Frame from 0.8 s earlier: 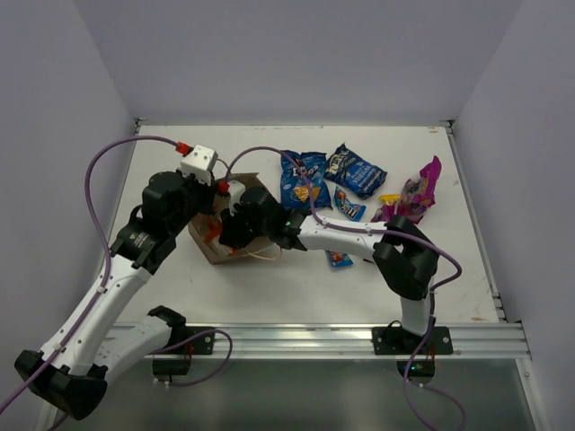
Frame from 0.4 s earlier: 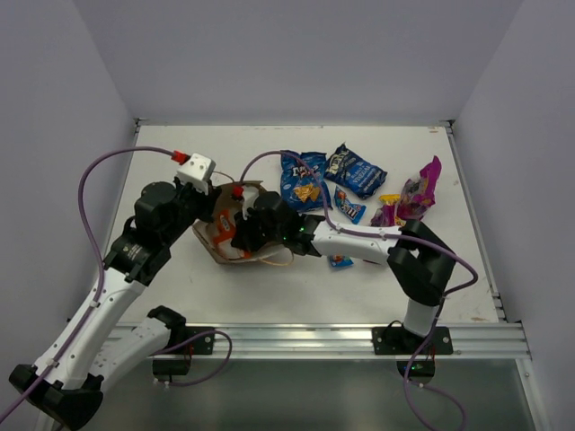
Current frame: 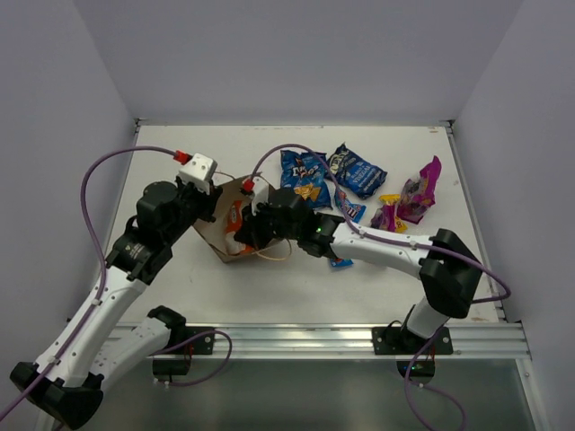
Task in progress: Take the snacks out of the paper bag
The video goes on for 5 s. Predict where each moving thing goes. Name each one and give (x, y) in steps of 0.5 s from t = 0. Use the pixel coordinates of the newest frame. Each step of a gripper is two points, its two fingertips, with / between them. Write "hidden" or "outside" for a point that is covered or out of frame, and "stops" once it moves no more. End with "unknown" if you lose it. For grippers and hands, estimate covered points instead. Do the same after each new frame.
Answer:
brown paper bag: (235, 220) (234, 220) (226, 211) (215, 200) (202, 179) (197, 155) (198, 148) stops
orange Fox's candy packet: (241, 228) (251, 184) (319, 141) (300, 224) (278, 258) (275, 262) stops
robot's left gripper: (221, 189)/(221, 189) (219, 188)/(219, 188) (202, 183)/(202, 183) (185, 176)/(185, 176) (167, 158)/(167, 158) (162, 132)/(162, 132) (154, 128)/(173, 123) (112, 121)/(151, 111) (94, 159)/(142, 155) (83, 170)/(132, 164) (98, 165)/(145, 158)
robot's right gripper: (235, 237)/(235, 236) (241, 196)/(242, 196) (303, 139)/(303, 139) (294, 228)/(294, 228) (254, 251)/(274, 229) (292, 220)/(318, 197) (302, 224)/(330, 203) (351, 182)/(390, 171) (463, 187)/(504, 188) (479, 197)/(521, 200) (477, 195)/(520, 198)

